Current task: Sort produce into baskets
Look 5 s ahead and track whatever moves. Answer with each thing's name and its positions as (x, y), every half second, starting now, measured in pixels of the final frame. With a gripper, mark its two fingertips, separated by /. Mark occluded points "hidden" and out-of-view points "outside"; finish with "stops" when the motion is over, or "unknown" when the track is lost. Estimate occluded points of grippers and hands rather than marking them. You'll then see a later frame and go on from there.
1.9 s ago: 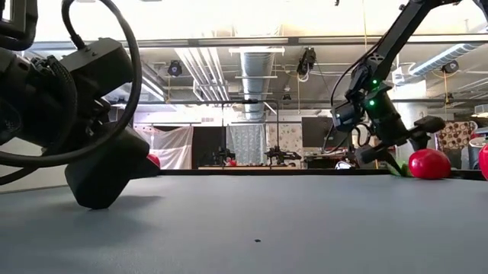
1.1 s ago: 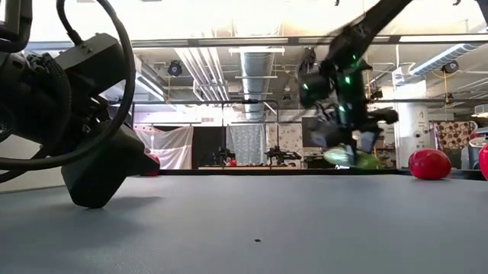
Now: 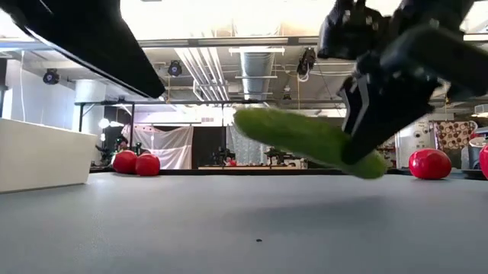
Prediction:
green cucumber: (310, 142) (330, 177) (330, 177) hidden hidden hidden hidden hidden hidden hidden hidden
robot's left gripper: (152, 94)/(161, 95) (245, 104)/(258, 91) (279, 138)/(297, 147) (304, 203)/(329, 223) (297, 184)/(305, 198) outside outside outside outside outside outside
robot's right gripper: (343, 153)/(337, 151) (389, 156)/(365, 156) (433, 65)/(378, 98) (459, 97)/(406, 122) (484, 93)/(424, 121) (409, 90)/(383, 106) (391, 86)/(372, 100) (386, 90)/(371, 102) (386, 92)/(372, 105) (383, 91)/(370, 103) (372, 89)/(363, 100)

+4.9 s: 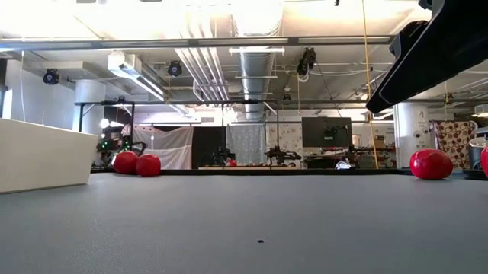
red tomato: (486, 162) (486, 162) (486, 162) (486, 162) hidden hidden hidden (483, 52) hidden hidden hidden
robot's left gripper: outside outside (139, 15)/(152, 11) (151, 11)/outside (151, 10)/outside (151, 14)/(162, 1) (151, 13)/(163, 1) (151, 13)/(163, 1) (153, 11)/outside (155, 10)/outside (160, 4)/outside
robot's right gripper: (381, 91)/(369, 103) (352, 84)/(351, 94) (446, 76)/(438, 77) (474, 112)/(464, 103) outside outside outside outside outside outside outside

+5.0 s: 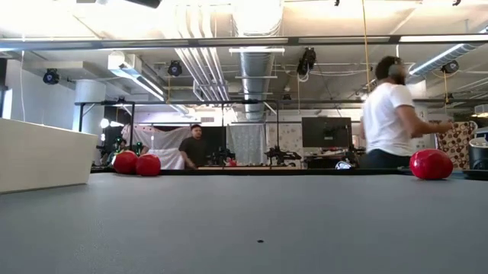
red tomato: (430, 164) (430, 164) (430, 164) (430, 164) (430, 164) (430, 164) (430, 164) (431, 164) (428, 162) (419, 146) (401, 104)
robot's left gripper: (160, 4)/outside outside outside outside outside outside outside outside outside outside outside
robot's right gripper: outside outside outside (407, 114)/(415, 100) (408, 130)/(412, 112) (413, 134)/(422, 121) (408, 155)/(437, 145) (408, 161)/(439, 154) (412, 162)/(436, 156) (399, 145)/(421, 143) (388, 66)/(405, 83)

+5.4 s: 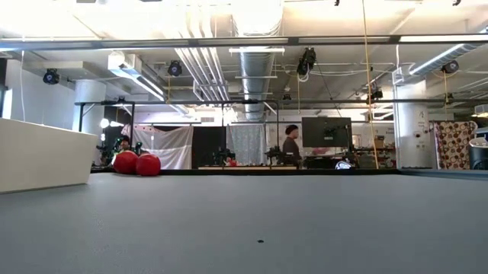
robot's left gripper: outside outside outside outside outside outside outside outside (179, 59)/(198, 56) (142, 106)/(153, 116) (141, 128)/(140, 137)
robot's right gripper: outside outside outside outside outside (483, 70)/(463, 72) (383, 50)/(376, 62) (352, 42)/(353, 53) (333, 54)/(334, 67) (327, 60)/(333, 69) (322, 81)/(332, 79)

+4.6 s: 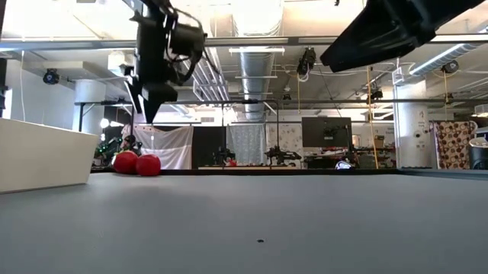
red tomato: (148, 165) (148, 165) (148, 165) (154, 165) (169, 164) (183, 164) (188, 164) (194, 164) (219, 164) (243, 164) (261, 164)
red tomato: (125, 162) (125, 162) (125, 162) (131, 162) (140, 163) stops
robot's left gripper: (142, 112)/(150, 122) (141, 129)/(139, 140) (133, 139)/(130, 150) (147, 144)/(150, 154) (150, 155)/(155, 160) (164, 163)/(171, 164) (184, 167)/(191, 167) (191, 167)/(197, 168) (216, 167)/(219, 168) (255, 169)/(258, 168) (260, 174)/(264, 167)
robot's right gripper: (324, 58)/(332, 65) (319, 88)/(329, 82) (312, 117)/(327, 103) (304, 125)/(317, 105) (289, 135)/(300, 119) (287, 137)/(298, 123) (285, 139)/(296, 127) (286, 144)/(297, 132) (289, 151)/(298, 141) (316, 169)/(322, 158) (313, 168)/(320, 157)

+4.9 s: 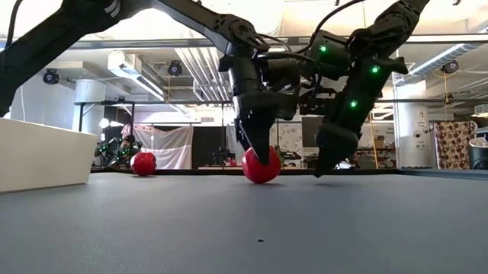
red tomato: (262, 164) (260, 162) (258, 159) (258, 160) (262, 164) (261, 164) (261, 164) (261, 164) (262, 164) (265, 160) (281, 143)
robot's left gripper: (262, 172)/(266, 166) (256, 167)/(260, 160) (251, 168)/(254, 161) (263, 164)/(268, 161) (262, 164)/(269, 162) (264, 154)/(268, 154) (247, 98)/(248, 87) (222, 74)/(223, 57) (213, 95)/(212, 76) (211, 108)/(211, 94) (216, 97)/(214, 80)
robot's right gripper: (314, 168)/(321, 157) (310, 167)/(318, 156) (306, 165)/(315, 155) (306, 165)/(316, 156) (308, 167)/(318, 157) (308, 167)/(318, 158) (296, 159)/(305, 151) (269, 135)/(276, 128) (259, 135)/(264, 132) (256, 148)/(261, 143) (259, 169)/(263, 161)

